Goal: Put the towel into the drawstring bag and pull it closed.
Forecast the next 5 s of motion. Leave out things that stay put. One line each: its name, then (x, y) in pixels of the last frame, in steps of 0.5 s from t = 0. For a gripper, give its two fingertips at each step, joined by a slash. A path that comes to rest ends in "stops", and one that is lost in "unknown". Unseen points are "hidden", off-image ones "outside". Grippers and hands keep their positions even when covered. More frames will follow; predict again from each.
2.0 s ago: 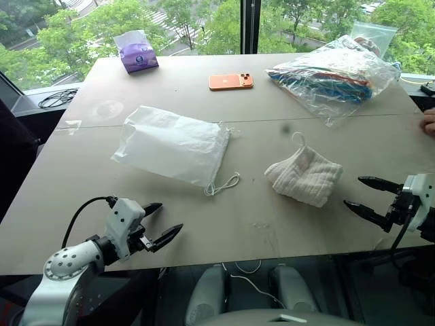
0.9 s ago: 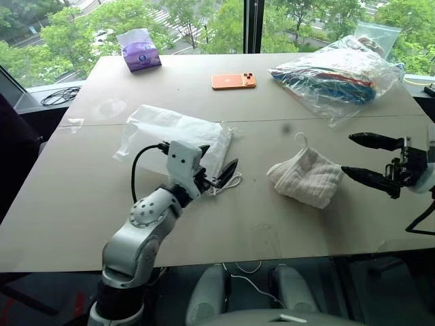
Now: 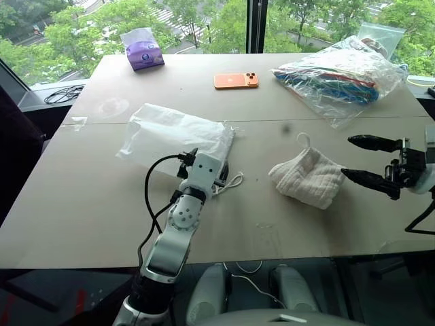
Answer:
white drawstring bag: (178, 144) (178, 144) (174, 140) (173, 139) (173, 139) (169, 137) (160, 130) (154, 130) (151, 130) (154, 126) (155, 122)
left gripper: (197, 148)/(227, 162) (200, 153)/(226, 170) (201, 161)/(212, 168) (202, 156)/(213, 168) (190, 148)/(216, 168) (185, 146)/(211, 166) (187, 159)/(191, 161) (178, 160)/(182, 162) (174, 160)/(178, 162) (158, 151)/(182, 161) (164, 148)/(167, 149)

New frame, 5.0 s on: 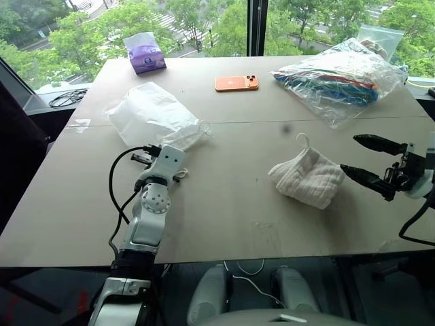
white drawstring bag: (155, 122) (182, 113) (195, 110) (200, 116) (209, 118) (222, 119) (204, 126) (211, 118) (228, 124) (224, 129) (229, 139)
pale pink towel: (306, 176) (306, 176) (304, 177) (300, 175) (283, 174) (238, 164) (239, 144) (228, 136) (241, 126) (238, 131) (241, 142)
left gripper: (164, 148)/(167, 149) (173, 117)/(176, 119) (178, 109)/(181, 111) (184, 109)/(187, 112) (195, 112)/(197, 114) (213, 121)/(215, 123) (230, 137)/(232, 139) (239, 143)/(241, 145) (246, 149)/(247, 151) (244, 138)/(246, 140) (234, 134)/(235, 136)
right gripper: (353, 137)/(340, 166) (330, 156)/(313, 177) (311, 170)/(294, 195) (307, 172)/(295, 185) (287, 176)/(283, 180) (240, 168)/(238, 170) (236, 145)/(234, 147) (223, 139)/(221, 141) (246, 130)/(243, 132) (244, 140)/(241, 143) (272, 146)/(263, 151)

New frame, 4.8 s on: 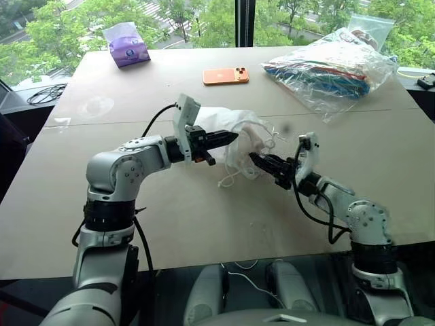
white drawstring bag: (230, 139) (228, 139) (224, 138) (221, 137) (221, 138) (227, 134) (236, 129) (245, 123) stops
pale pink towel: (241, 141) (241, 143) (237, 147) (235, 149) (235, 149) (240, 147) (249, 143) (258, 139) stops
left gripper: (237, 134)/(238, 136) (230, 134)/(232, 137) (220, 139)/(222, 141) (215, 141)/(216, 143) (215, 141)/(216, 143) (216, 143)/(220, 149) (216, 147)/(226, 158) (216, 150)/(233, 168) (219, 150)/(233, 168) (215, 149)/(226, 162) (227, 153)/(229, 161)
right gripper: (253, 153)/(249, 155) (300, 135)/(283, 146) (297, 117)/(279, 127) (272, 118)/(263, 122) (263, 120)/(260, 122) (273, 116)/(271, 118) (284, 111)/(282, 114) (295, 107)/(293, 109) (303, 105)/(300, 107) (311, 105)/(308, 107) (312, 106)/(309, 108)

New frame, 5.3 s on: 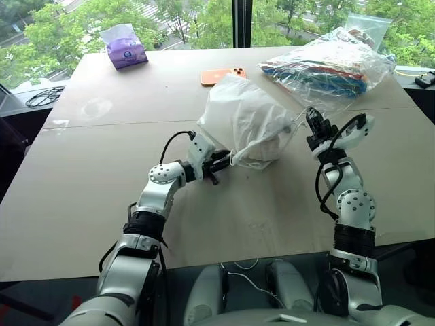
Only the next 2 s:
white drawstring bag: (246, 122) (246, 122) (247, 119) (250, 106) (248, 117)
left gripper: (230, 151)/(232, 160) (226, 150)/(233, 162) (210, 147)/(212, 150) (140, 124)/(143, 127) (134, 112)/(139, 114)
right gripper: (311, 107)/(308, 109) (310, 106)/(307, 108) (315, 106)/(312, 107) (340, 105)/(337, 107) (359, 102)/(355, 105)

